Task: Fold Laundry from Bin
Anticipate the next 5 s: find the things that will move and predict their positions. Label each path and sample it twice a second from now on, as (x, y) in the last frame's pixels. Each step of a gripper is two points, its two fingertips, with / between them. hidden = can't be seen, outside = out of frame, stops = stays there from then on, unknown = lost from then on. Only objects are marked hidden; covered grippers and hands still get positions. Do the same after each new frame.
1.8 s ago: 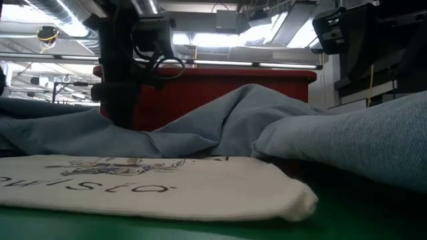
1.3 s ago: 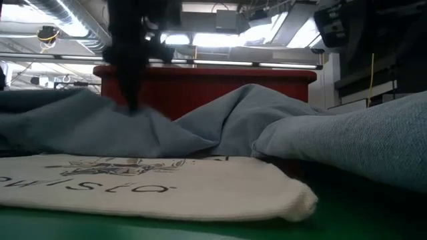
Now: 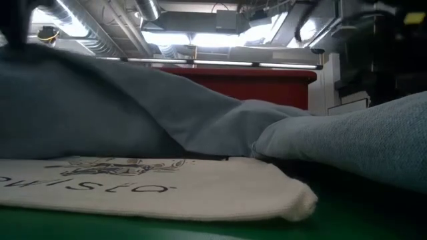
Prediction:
light blue jeans: (210, 123) (218, 127) (223, 130) stops
robot's left gripper: (13, 53)/(13, 53) outside (22, 87)/(11, 74) (61, 59)/(63, 54) (48, 69)/(50, 69) outside (17, 118)/(18, 119) (15, 117)/(17, 119) (25, 129)/(29, 131) (16, 128)/(20, 129) outside/(2, 115)
robot's right gripper: (422, 141)/(392, 136) outside outside outside outside outside outside outside outside outside outside

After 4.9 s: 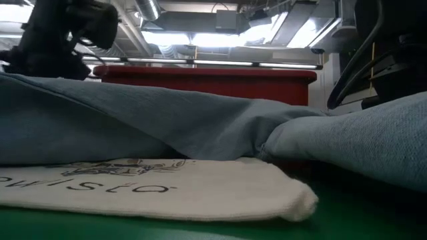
light blue jeans: (223, 130) (223, 130) (223, 130) (223, 130) (223, 130) (223, 130) (223, 130) (225, 129) (230, 126) (234, 123) (240, 121)
robot's left gripper: (10, 110)/(15, 112) outside outside (29, 144)/(27, 148) (19, 145)/(18, 157) (9, 151)/(8, 162) (11, 158)/(9, 161) (18, 108)/(17, 108) (92, 52)/(92, 52) (108, 30)/(108, 30) (91, 23)/(91, 23)
robot's right gripper: outside outside outside outside outside outside outside outside outside/(424, 150) outside/(413, 146) (404, 152)/(381, 147)

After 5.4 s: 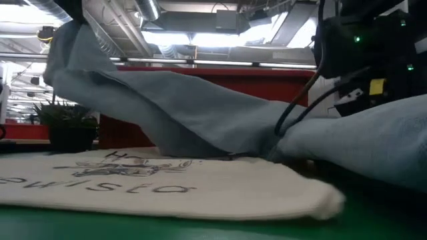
light blue jeans: (246, 120) (245, 118) (241, 118) (230, 120) (230, 133) (230, 137) (233, 137) (239, 136) (248, 134) (254, 133) (254, 133)
robot's left gripper: (83, 24)/(83, 24) (77, 21)/(77, 21) (64, 14)/(64, 14) (43, 9)/(43, 9) (53, 15)/(53, 15) (67, 7)/(67, 7) outside outside outside (216, 4)/(216, 3) (216, 2)/(216, 0)
robot's right gripper: outside/(421, 167) outside outside outside/(410, 130) (369, 140)/(348, 136) (380, 144)/(355, 141) (342, 122)/(321, 120) (282, 73)/(272, 71) (238, 44)/(237, 45) (225, 15)/(226, 19) outside

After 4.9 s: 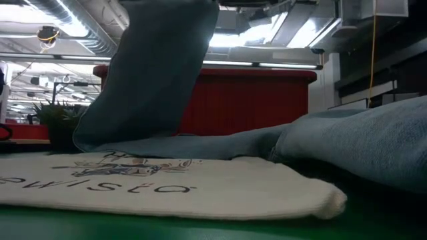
light blue jeans: (254, 133) (254, 133) (259, 132) (268, 131) (274, 131) (282, 132) (284, 132) (284, 132) (285, 133) (290, 136) (295, 139)
robot's left gripper: (215, 2)/(216, 1) outside outside outside (121, 36)/(122, 30) (89, 109)/(87, 112) (85, 126)/(86, 133) (89, 128)/(91, 134) (97, 132)/(98, 135) (85, 146)/(85, 146) (71, 157)/(71, 157)
robot's right gripper: outside (216, 1)/(215, 3) outside (213, 0)/(213, 0) (226, 32)/(226, 32) (236, 48)/(236, 48) (239, 56)/(239, 55) (239, 56)/(239, 56) (245, 63)/(245, 62) (260, 78)/(255, 71) (279, 85)/(270, 80)

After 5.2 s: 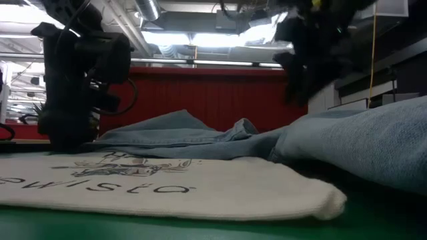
light blue jeans: (297, 140) (297, 140) (297, 140) (296, 140) (288, 139) (265, 137) stops
cream printed tote bag: (156, 182) (156, 182) (156, 182) (156, 183) (174, 194) (186, 202) stops
robot's left gripper: (64, 158)/(64, 158) (40, 159)/(40, 159) (121, 118)/(121, 118) (154, 138)/(154, 138) (122, 164)/(122, 164) (103, 142)/(103, 142) (172, 59)/(172, 59) (189, 81)/(194, 76) (181, 101)/(186, 96) (180, 101)/(185, 97) (178, 102)/(182, 98)
robot's right gripper: (299, 106)/(287, 103) (319, 144)/(305, 140) (319, 145)/(305, 141) (319, 145)/(305, 141) (333, 144)/(313, 142) (322, 122)/(301, 123) (260, 79)/(249, 76) (260, 80)/(249, 77) (245, 71)/(236, 67) (242, 130)/(233, 121) (249, 133)/(247, 132)

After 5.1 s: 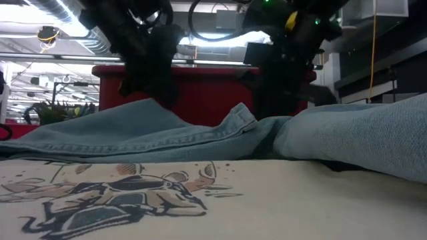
robot's left gripper: (174, 107)/(178, 103) (159, 124)/(163, 122) (164, 119)/(167, 117) (164, 119)/(166, 117) (165, 112)/(167, 110) (143, 111)/(145, 109) (103, 148)/(105, 149) (104, 146)/(106, 146) (152, 113)/(154, 112) (177, 122)/(187, 118) (141, 147)/(146, 148)
robot's right gripper: (255, 131)/(253, 130) (260, 117)/(260, 117) (259, 121)/(252, 117) (254, 151)/(237, 140) (255, 149)/(254, 148) (278, 137)/(277, 137) (289, 142)/(289, 142) (287, 142)/(286, 142) (284, 141)/(284, 141) (283, 141)/(283, 141) (279, 140)/(278, 140)

